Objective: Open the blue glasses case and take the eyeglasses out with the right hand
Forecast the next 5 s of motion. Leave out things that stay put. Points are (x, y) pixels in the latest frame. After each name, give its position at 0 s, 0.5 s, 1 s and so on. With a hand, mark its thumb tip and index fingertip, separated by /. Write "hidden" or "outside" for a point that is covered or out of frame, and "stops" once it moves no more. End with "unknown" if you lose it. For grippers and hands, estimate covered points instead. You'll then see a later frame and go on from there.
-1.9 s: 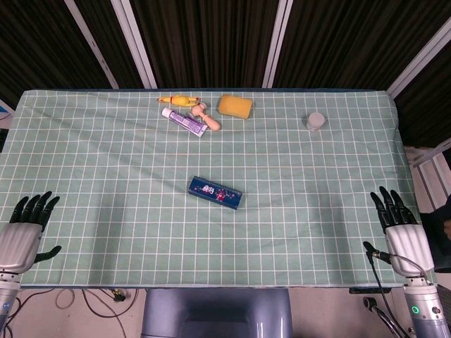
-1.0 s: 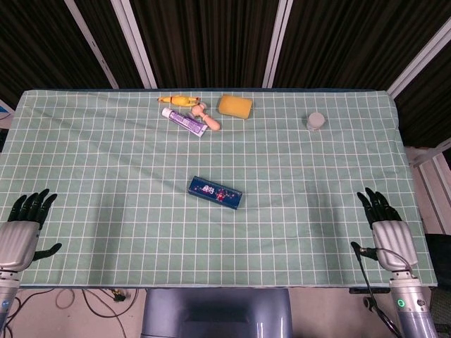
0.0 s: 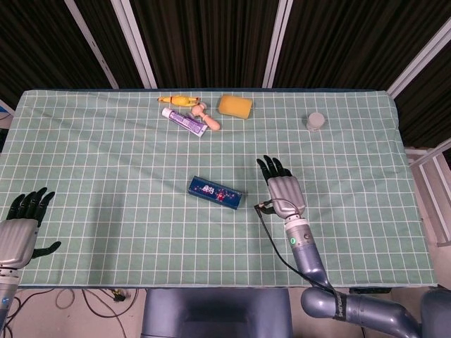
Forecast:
right robot hand: (256, 206)/(257, 159) (239, 206)/(237, 163) (229, 207)/(229, 165) (229, 205)/(228, 164) (227, 205)/(227, 165) (223, 204)/(221, 173) (212, 204)/(209, 174) (208, 203)/(206, 175) (204, 203)/(202, 177) stops

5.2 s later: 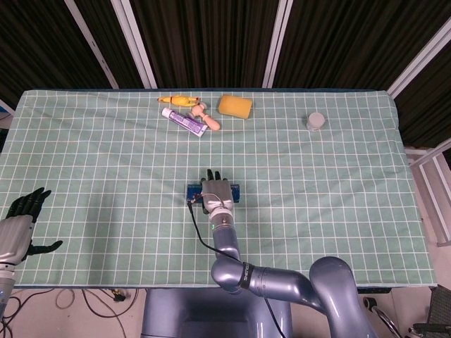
blue glasses case: (213, 194) (212, 193) (213, 192) (213, 188) (214, 182) (214, 182) (213, 184) (206, 194) (202, 211) (206, 228) (221, 238)
wire-framed eyeglasses: hidden hidden hidden hidden (214, 191) (214, 191) (213, 193) (206, 204) (209, 218) (219, 230) (233, 233)
right robot hand: (204, 203)/(202, 179) (204, 201)/(201, 179) (206, 198)/(202, 177) (212, 189)/(208, 166) (214, 183)/(210, 152) (211, 202)/(203, 172) (211, 213)/(207, 189) (201, 224)/(197, 204) (208, 240)/(202, 222) (226, 255)/(218, 236) (247, 259)/(239, 238)

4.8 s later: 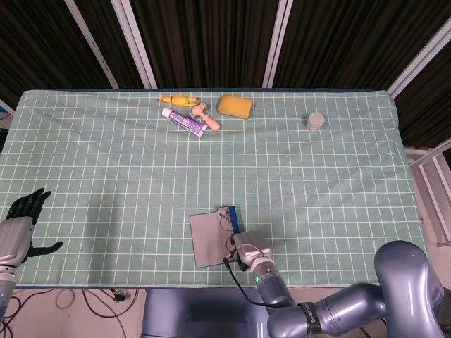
blue glasses case: (215, 237) (230, 241) (243, 239) (250, 236) (255, 234) stops
wire-framed eyeglasses: (228, 234) (240, 232) (249, 227) (252, 224) stops
left robot hand: (63, 243)/(51, 192) (59, 240)/(46, 189) stops
right robot hand: (240, 260)/(232, 240) (257, 257)/(249, 234) (270, 250)/(263, 226) (276, 242)/(269, 221) (277, 235)/(271, 215) (270, 226)/(265, 203) (264, 221)/(261, 201) (260, 220)/(258, 206) stops

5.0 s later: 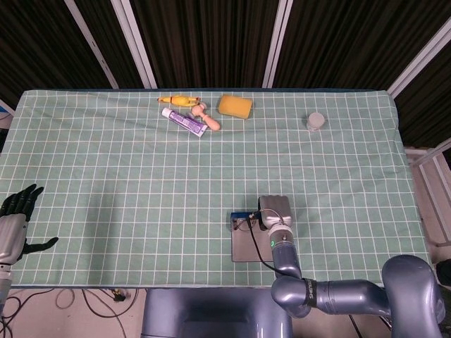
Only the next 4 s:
blue glasses case: (256, 237) (252, 233) (244, 223) (237, 211) (236, 207) (232, 195) (228, 182) stops
wire-framed eyeglasses: (255, 225) (252, 221) (243, 211) (237, 204) (245, 226) (249, 238) stops
left robot hand: (58, 238)/(44, 187) (58, 238)/(43, 187) (59, 239)/(44, 188) (59, 239)/(45, 188) (59, 239)/(45, 188) (60, 239)/(45, 188) (61, 240)/(46, 188) (62, 241)/(49, 189) (63, 242)/(55, 191)
right robot hand: (261, 220)/(259, 209) (257, 216)/(256, 203) (250, 208)/(248, 196) (244, 200)/(241, 186) (243, 196)/(240, 182) (239, 185)/(236, 171) (233, 176)/(233, 154) (252, 192)/(256, 147) (310, 221)/(314, 171)

